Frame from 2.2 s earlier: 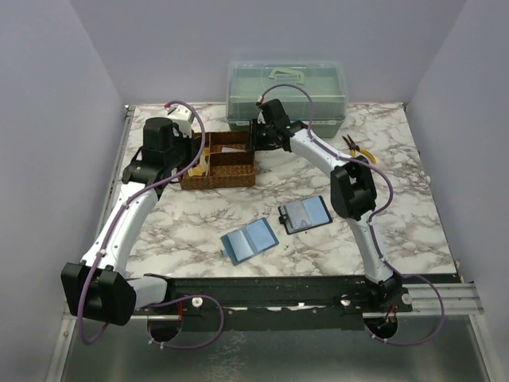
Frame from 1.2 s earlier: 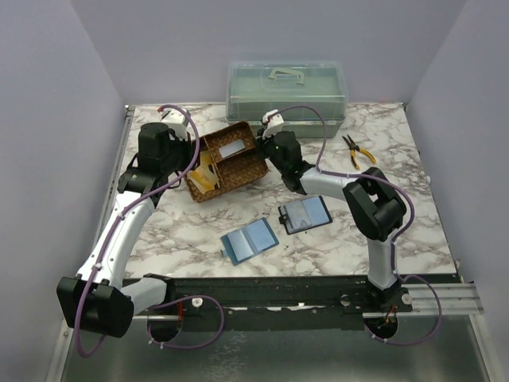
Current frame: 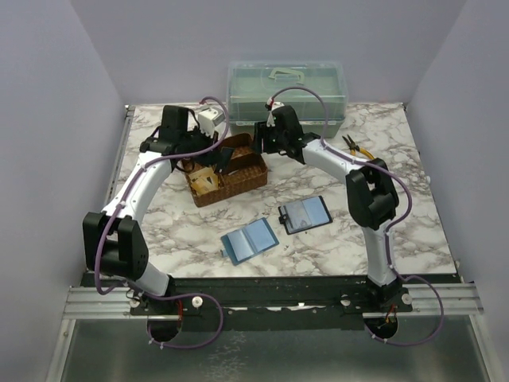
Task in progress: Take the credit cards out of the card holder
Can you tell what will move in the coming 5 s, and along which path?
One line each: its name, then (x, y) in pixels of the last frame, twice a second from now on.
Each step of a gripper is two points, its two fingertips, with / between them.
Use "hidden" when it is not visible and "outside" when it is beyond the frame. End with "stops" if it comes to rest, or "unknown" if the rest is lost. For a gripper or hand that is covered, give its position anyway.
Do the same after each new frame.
robot's left gripper: (223, 158)/(223, 158) (232, 158)/(232, 158) (245, 175)/(245, 175) (242, 165)/(246, 171) (225, 132)/(248, 143) (230, 185)/(244, 179) (259, 214)/(276, 209) (257, 213)/(275, 207) (255, 214)/(273, 208) (258, 214)/(275, 208) (260, 214)/(277, 207)
robot's right gripper: (250, 148)/(264, 146) (281, 146)/(295, 140) (296, 164)/(308, 155) (302, 170)/(315, 161) (304, 195)/(310, 180) (310, 218)/(314, 202) (303, 224)/(313, 208) (294, 223)/(306, 206) (292, 219)/(303, 204) (295, 214)/(303, 204) (302, 233)/(304, 208)

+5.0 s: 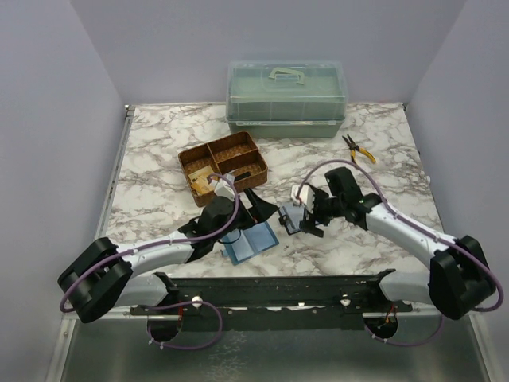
robot's left gripper: (260, 214)/(277, 207) (257, 216)/(273, 210) (257, 216)/(273, 210) (259, 217)/(275, 210) (276, 214)/(284, 206) (286, 208)/(294, 199) (287, 210)/(295, 201) (289, 209)/(295, 202) stops
robot's right gripper: (301, 231)/(304, 206) (301, 238)/(298, 216) (299, 226)/(299, 219) (298, 221)/(298, 219) (298, 223)/(298, 221) (298, 222)/(298, 222) (299, 222)/(299, 222) (301, 222)/(301, 216) (303, 221)/(303, 215) (306, 218)/(306, 213) (306, 219)/(307, 213)

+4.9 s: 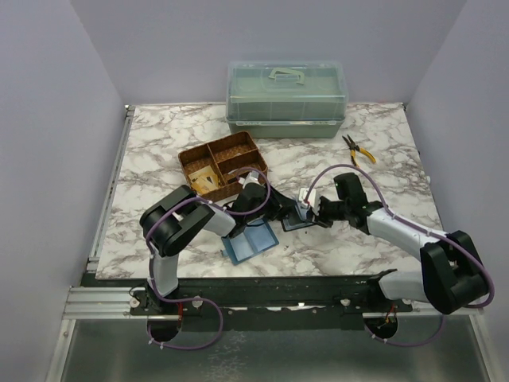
black card holder with blue sleeves: (304, 213) (304, 212) (305, 211) (306, 208) (309, 205) (311, 204) (312, 203) (313, 203) (313, 203) stops
robot's left gripper: (290, 207)/(295, 202) (295, 205)/(299, 202) (300, 205)/(304, 201) (293, 207)/(299, 203) (288, 202)/(298, 197) (299, 199)/(307, 195) (302, 202)/(307, 200) (305, 201)/(308, 199) (308, 200)/(309, 199) (307, 200)/(307, 200) (299, 203)/(299, 203)
robot's right gripper: (306, 219)/(307, 214) (307, 220)/(310, 205) (308, 208)/(312, 203) (314, 207)/(314, 207) (318, 201)/(318, 201) (319, 200)/(319, 200) stops

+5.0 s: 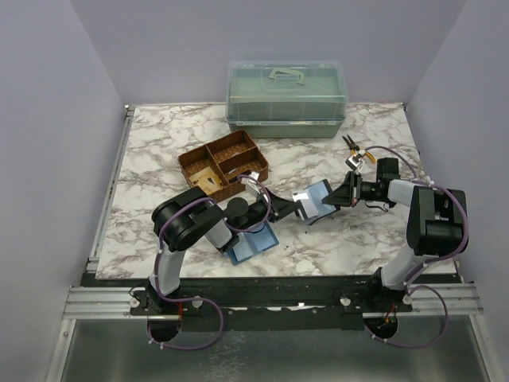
black card holder with blue sleeves: (317, 202) (323, 208) stops
white card with black stripe: (305, 205) (295, 203) (278, 189) (254, 159) (237, 162) hidden (226, 148) (226, 155) stops
robot's left gripper: (299, 203)/(299, 203) (291, 203)/(291, 203) (274, 188)/(274, 188) (251, 159)/(251, 159) (234, 162)/(234, 162) (226, 132)/(226, 132) (225, 148)/(225, 148) (216, 148)/(222, 154) (201, 123)/(223, 136) (193, 134)/(215, 132) (232, 160)/(248, 158)

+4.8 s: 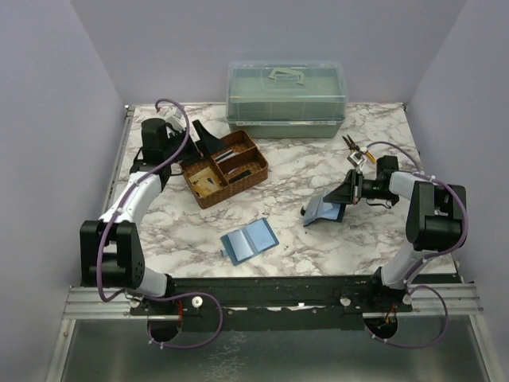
robot's left gripper: (209, 149)/(226, 143) (256, 181)/(272, 181) (281, 199)/(298, 198) (297, 202)/(314, 201) (301, 199)/(319, 198) (308, 203)/(326, 200) (310, 203)/(327, 201) (316, 200)/(332, 199) (314, 204)/(326, 203) stops
robot's right gripper: (324, 198)/(324, 198) (327, 198)/(327, 198) (338, 204)/(338, 203) (345, 204)/(346, 204) (347, 204)/(350, 203) (349, 202)/(356, 201) (333, 199)/(337, 198) (329, 200)/(332, 200) (329, 203)/(332, 204) stops

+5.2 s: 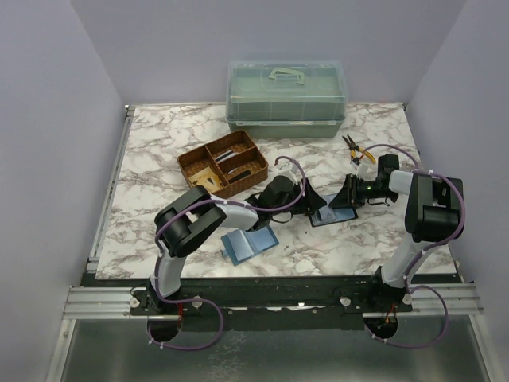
robot's left gripper: (314, 204)/(325, 203) (315, 203)/(326, 201) (315, 204)/(324, 201) (317, 204)/(324, 201) (318, 203)/(323, 202) (319, 204)/(322, 202) (320, 203)/(323, 202) (321, 204)/(322, 203) (319, 204)/(319, 204) (316, 204)/(316, 204) (315, 203)/(315, 203)
robot's right gripper: (330, 205)/(333, 206) (330, 205)/(333, 206) (330, 205)/(333, 206) (330, 205)/(333, 206) (330, 205)/(333, 206) (330, 205)/(333, 206) (330, 205)/(333, 206) (330, 205)/(333, 206) (331, 199)/(335, 199) (330, 193)/(331, 191) (329, 194)/(330, 193)

